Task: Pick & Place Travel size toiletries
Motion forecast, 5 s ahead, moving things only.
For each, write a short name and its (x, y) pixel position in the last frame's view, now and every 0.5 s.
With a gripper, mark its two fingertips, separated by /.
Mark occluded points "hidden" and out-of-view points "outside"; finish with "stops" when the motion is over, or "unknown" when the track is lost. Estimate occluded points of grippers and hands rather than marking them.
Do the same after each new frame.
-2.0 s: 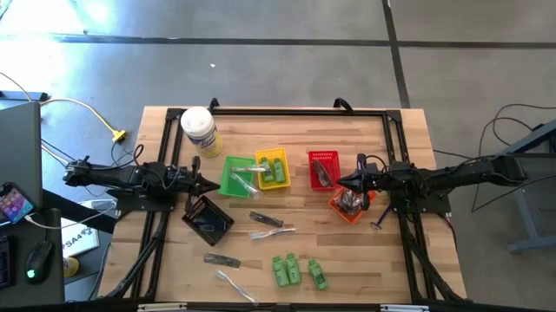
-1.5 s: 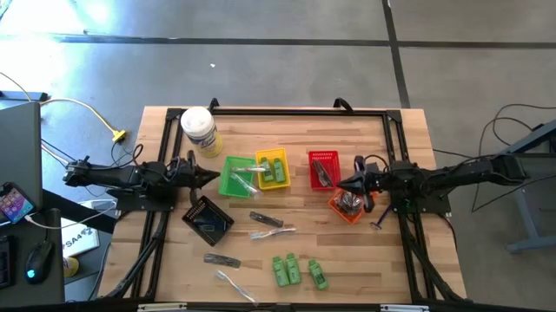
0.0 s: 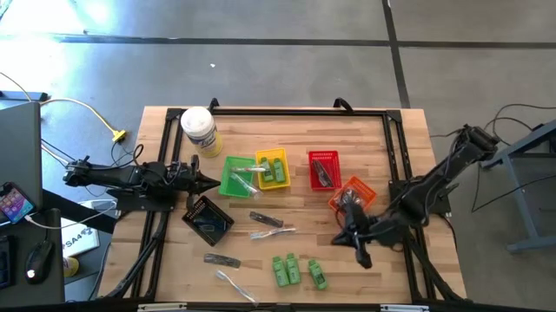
small green bottle: (318, 274) (318, 274) (318, 274) (318, 274) (318, 274) hidden hidden hidden (304, 269) (313, 253) (327, 226)
robot's right gripper: (333, 244)/(333, 244) (326, 267)/(326, 267) (321, 280)/(323, 270) (320, 282)/(327, 270) (317, 280)/(324, 268) (315, 280)/(323, 269) (321, 280)/(329, 268) (325, 278)/(328, 273) (313, 269)/(314, 264) (302, 260)/(301, 253) (312, 225)/(309, 218)

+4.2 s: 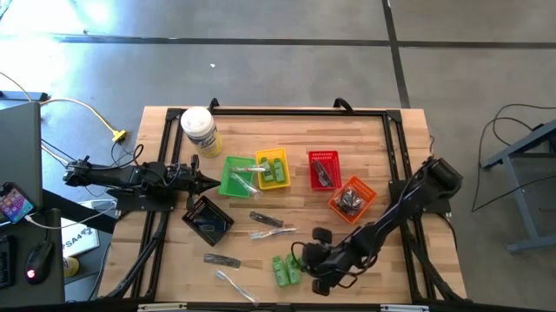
small green bottle: (304, 269) (318, 242) (333, 215) (344, 193) (345, 194) (347, 194) (347, 194) (345, 192) (343, 191) (343, 188) (333, 180)
robot's right gripper: (303, 269)/(303, 263) (304, 245)/(302, 238) (324, 214)/(322, 207) (346, 197)/(344, 191) (349, 198)/(347, 192) (348, 198)/(346, 192) (347, 198)/(345, 192) (344, 193)/(343, 188) (342, 194)/(341, 189) (343, 191)/(341, 185) (331, 185)/(331, 180)

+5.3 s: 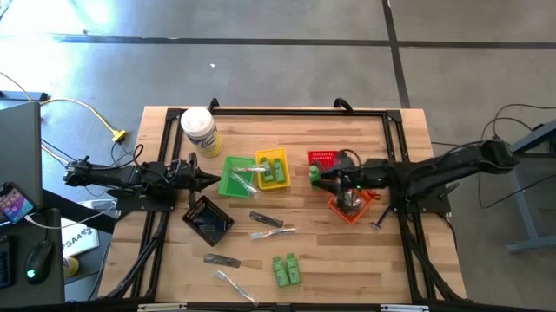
small green bottle: (314, 177) (295, 165) (279, 155) (278, 159) (276, 163) (272, 167) (270, 170) stops
robot's right gripper: (313, 182)/(314, 177) (285, 166)/(287, 162) (277, 157)/(280, 155) (275, 162)/(278, 160) (275, 165)/(278, 162) (271, 170)/(274, 168) (269, 171)/(274, 167) (273, 161)/(277, 156) (302, 163)/(302, 160) (334, 186)/(334, 186) (340, 196)/(340, 196)

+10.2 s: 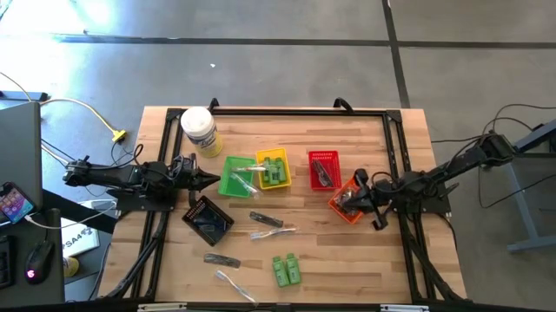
robot's left gripper: (220, 180)/(220, 180) (220, 180)/(220, 180) (220, 179)/(220, 179) (220, 178)/(220, 178) (229, 181)/(229, 181) (257, 199)/(257, 205) (269, 222)/(269, 233) (283, 234)/(284, 244) (287, 224)/(288, 233) (287, 224)/(287, 233) (288, 230)/(288, 232)

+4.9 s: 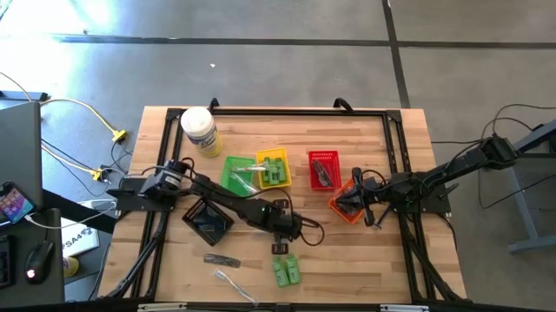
wrapped white toothbrush: (272, 230) hidden (248, 199) (217, 188) (209, 189) (210, 188) (219, 182) (229, 177) (244, 171) (249, 171) (248, 172)
robot's left gripper: (288, 230)/(288, 230) (296, 238)/(296, 240) (257, 193)/(257, 194) (223, 183)/(223, 184) (218, 183)/(218, 184) (216, 183)/(216, 184) (217, 181)/(217, 182) (226, 175)/(226, 176) (251, 167)/(251, 168) (259, 170)/(259, 171) (256, 171)/(256, 172)

